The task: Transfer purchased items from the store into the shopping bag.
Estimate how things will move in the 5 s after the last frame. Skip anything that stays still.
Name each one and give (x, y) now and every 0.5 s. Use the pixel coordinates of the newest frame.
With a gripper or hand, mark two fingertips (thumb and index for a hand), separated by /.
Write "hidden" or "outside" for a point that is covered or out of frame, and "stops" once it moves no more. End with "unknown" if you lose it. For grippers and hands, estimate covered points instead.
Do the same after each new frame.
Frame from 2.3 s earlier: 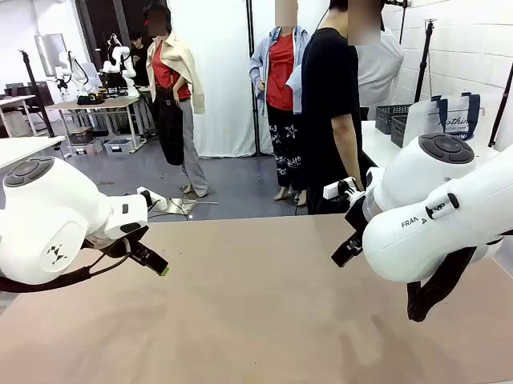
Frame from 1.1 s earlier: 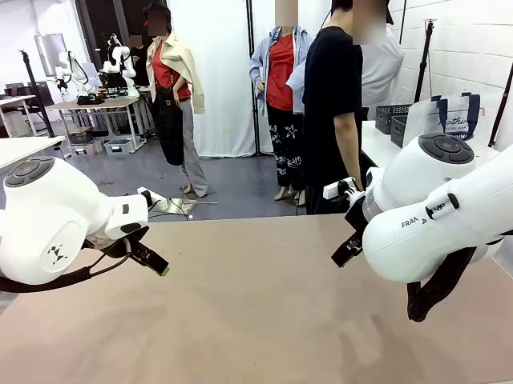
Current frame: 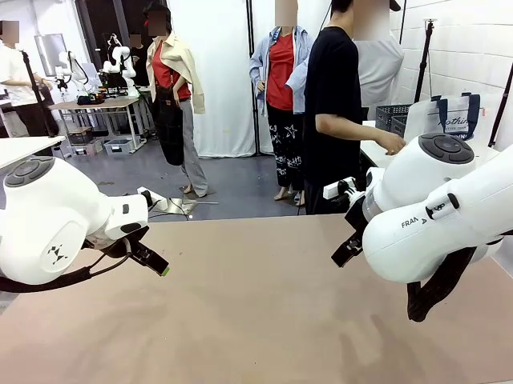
translucent shopping bag with navy handles: (447, 131) (447, 131) (427, 123) (414, 113) (401, 109) (371, 121) (331, 142) (304, 177) (277, 211) (260, 232) (258, 233)
hand on the left: (402, 142)/(405, 150) (411, 137)/(418, 142) (392, 128)/(397, 135) (380, 122)/(386, 129) (366, 123)/(372, 130) (335, 133)/(341, 141) (298, 146)/(302, 155) (280, 164)/(281, 175) (262, 183)/(260, 195) (247, 195)/(243, 207) (237, 196)/(231, 209)
hand on the right: outside (380, 129)/(386, 134) (383, 124)/(393, 129) (380, 121)/(390, 124) (369, 120)/(379, 124) (358, 130)/(366, 137) (347, 146)/(352, 158) (322, 177)/(328, 194) (297, 207)/(303, 230) (290, 218)/(297, 242) (310, 198)/(317, 218)

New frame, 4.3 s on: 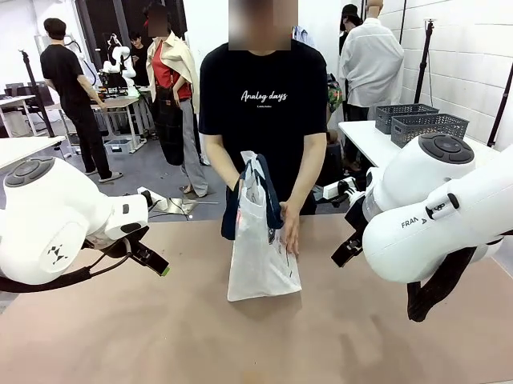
hand on the left: (251, 194)/(248, 206) (241, 196)/(236, 208) (233, 196)/(228, 209) (235, 194)/(231, 208) (238, 192)/(234, 206) (259, 198)/(256, 211) (314, 212)/(311, 224) (353, 180)/(349, 192) (381, 150)/(378, 163) (398, 142)/(398, 153) (414, 134)/(418, 143)
hand on the right: (282, 226)/(289, 251) (302, 206)/(309, 228) (319, 191)/(325, 209) (324, 193)/(330, 208) (329, 196)/(334, 208) (324, 194)/(328, 206) outside outside outside outside outside
robot's left gripper: (165, 273)/(140, 258) (165, 273)/(140, 258) (165, 273)/(140, 258) (166, 274)/(141, 259) (173, 267)/(145, 257) (180, 216)/(153, 206) (195, 184)/(168, 173) (197, 185)/(170, 174) (197, 185)/(170, 174) (213, 163)/(183, 158) (228, 165)/(198, 167)
robot's right gripper: (364, 245)/(337, 264) (364, 245)/(337, 264) (364, 245)/(337, 264) (362, 248)/(336, 267) (353, 240)/(324, 254) (333, 188)/(306, 203) (309, 156)/(283, 171) (307, 154)/(282, 169) (308, 154)/(282, 169) (293, 140)/(265, 151) (275, 146)/(248, 155)

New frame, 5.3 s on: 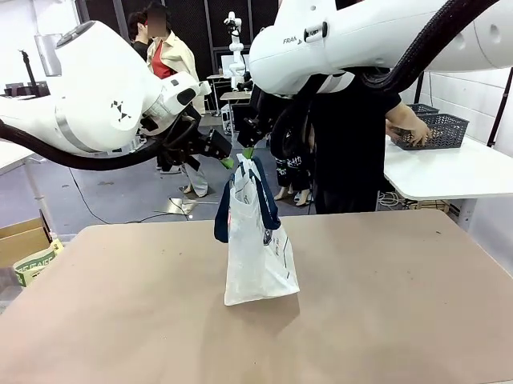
translucent shopping bag with navy handles: (257, 234) (257, 234) (257, 234) (257, 234) (256, 234) (255, 234) (254, 230) (246, 222) stops
dark gray plastic basket: (429, 131) (425, 127) (422, 122) (416, 123) (398, 144) (381, 164) (375, 190) (392, 218) (403, 240) (404, 246) (404, 247)
brown spiral notebook: hidden hidden hidden hidden hidden (375, 178) (376, 196) (386, 219) (395, 239) (397, 245) (395, 245)
hand on the left: (424, 129)/(430, 138) (420, 124)/(427, 132) (417, 120)/(424, 126) (407, 119)/(414, 125) (377, 133)/(382, 142) (346, 148)/(350, 159) (333, 163)/(333, 178) (344, 182)/(341, 202) (348, 200)/(346, 223) (349, 205)/(345, 232) (349, 206)/(345, 234)
hand on the right: (393, 132)/(400, 139) (388, 126)/(395, 132) (383, 121)/(391, 125) (376, 118)/(384, 122) (361, 129)/(370, 134) (346, 139)/(356, 147) (346, 154)/(355, 165) (364, 173)/(372, 185) (370, 188)/(378, 201) (383, 192)/(398, 201) (390, 226)/(418, 235)
robot's left gripper: (231, 166)/(200, 168) (240, 167)/(209, 171) (244, 171)/(213, 174) (242, 185)/(212, 189) (240, 192)/(209, 195) (237, 195)/(214, 197) (229, 196)/(221, 197) (208, 194)/(208, 194) (182, 204)/(182, 204) (184, 208)/(183, 208) (183, 209)/(183, 209)
robot's right gripper: (273, 148)/(246, 157) (273, 152)/(246, 160) (276, 164)/(248, 172) (278, 167)/(250, 174) (282, 172)/(255, 182) (260, 184)/(243, 191) (275, 191)/(271, 193) (280, 188)/(279, 188) (292, 190)/(292, 190) stops

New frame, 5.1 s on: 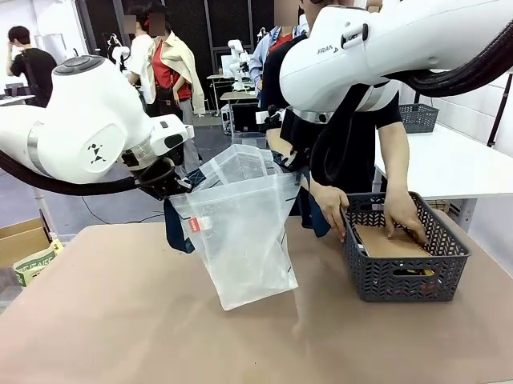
brown spiral notebook: (395, 245) (388, 245) (370, 220) (350, 187) (339, 176) (331, 169) (322, 163) (296, 136) (264, 122) (234, 137) (242, 183)
bundle of black and white pens: hidden hidden hidden (399, 256) (397, 256) (395, 256) (392, 256) (386, 199) (373, 162) (353, 157) hidden
black and yellow stationery tools: hidden hidden hidden (374, 252) (370, 251) (365, 250) (360, 249) stops
yellow tape roll in white dispenser: hidden hidden hidden (395, 256) (390, 253) (384, 250) (378, 246) stops
hand on the left: (349, 206)/(345, 234) (365, 194)/(357, 209) (354, 183)/(351, 194) (337, 172)/(342, 182) (325, 166)/(328, 176) (314, 162)/(314, 170) (303, 158)/(299, 165) (272, 129)/(269, 138) (239, 110)/(234, 122) (211, 113)/(200, 125) (222, 152)/(210, 157)
hand on the right: (390, 234)/(422, 243) (386, 234)/(410, 241) (380, 212)/(398, 219) (375, 183)/(385, 193) (375, 199)/(386, 208) (377, 225)/(390, 234) (378, 252)/(394, 259) (378, 197)/(388, 206) (371, 161)/(374, 172) (355, 156)/(352, 169) (350, 157)/(347, 170)
robot's right gripper: (293, 191)/(292, 192) (304, 195)/(303, 195) (310, 195)/(310, 195) (318, 201)/(318, 201) (313, 200)/(313, 200) stops

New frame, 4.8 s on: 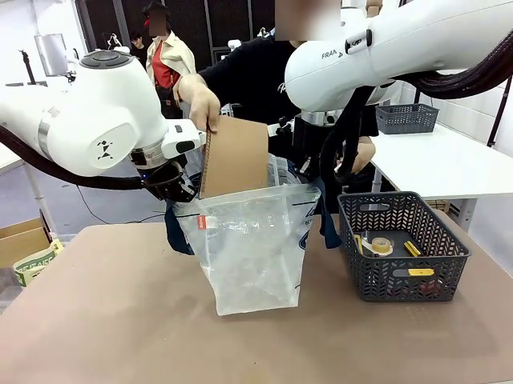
brown spiral notebook: (235, 162) (252, 214) (256, 267) stops
bundle of black and white pens: hidden hidden hidden (236, 165) (240, 187) (250, 257) (255, 296) stops
black and yellow stationery tools: (360, 249) (360, 249) (360, 249) (360, 249) (360, 249) (360, 249) (360, 249) (360, 249) (366, 251) (372, 253) (370, 240)
yellow tape roll in white dispenser: (379, 246) (379, 246) (379, 246) (379, 246) (379, 246) (379, 246) (379, 246) (382, 244) (389, 244) (393, 248) (391, 243)
hand on the left: (215, 129)/(203, 133) (232, 188)/(221, 194) (237, 169)/(228, 184) (224, 139)/(218, 154) (231, 137)/(227, 152) (251, 151)/(246, 163) (296, 157)/(296, 168) (352, 205)/(349, 219) (376, 241)/(366, 255) (381, 248)/(371, 259) (378, 237)/(371, 246)
hand on the right: (352, 158)/(349, 171) (347, 155)/(345, 168) (333, 151)/(329, 164) (259, 155)/(268, 167) (231, 180)/(242, 190) (241, 148)/(248, 159) (326, 175)/(333, 187) (385, 231)/(397, 240) (393, 244)/(409, 251) (396, 248)/(415, 254) (397, 246)/(416, 252)

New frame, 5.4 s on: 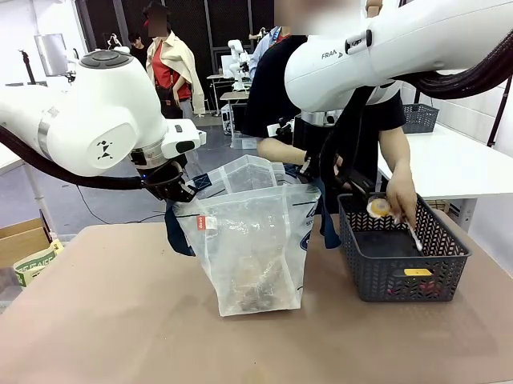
black and yellow stationery tools: (355, 183) (278, 165) (248, 207) (251, 263) (256, 279) stops
yellow tape roll in white dispenser: (379, 208) hidden hidden hidden (246, 134) (237, 178) (244, 234) (239, 280) stops
slim yellow utility knife: (410, 230) hidden hidden (283, 149) (250, 159) (251, 200) (256, 249) (260, 290) stops
small blue and white eraser: hidden hidden hidden hidden hidden hidden hidden hidden hidden (399, 249) (391, 238)
hand on the left: (350, 173)/(350, 187) (278, 156)/(270, 169) (253, 182)/(242, 198) (243, 172)/(235, 188) (228, 125)/(223, 142) (241, 147)/(236, 158) (277, 157)/(273, 166) (327, 177)/(324, 187) (372, 220)/(369, 234) (375, 237)/(372, 252) (388, 238)/(384, 250)
hand on the right: (396, 218)/(412, 228) (365, 171)/(373, 183) (330, 150)/(329, 161) (294, 138)/(289, 152) (249, 141)/(251, 161) (240, 182)/(250, 198) (281, 182)/(288, 193) (362, 184)/(368, 196) (405, 248)/(422, 256) (396, 245)/(410, 251) (393, 234)/(402, 242)

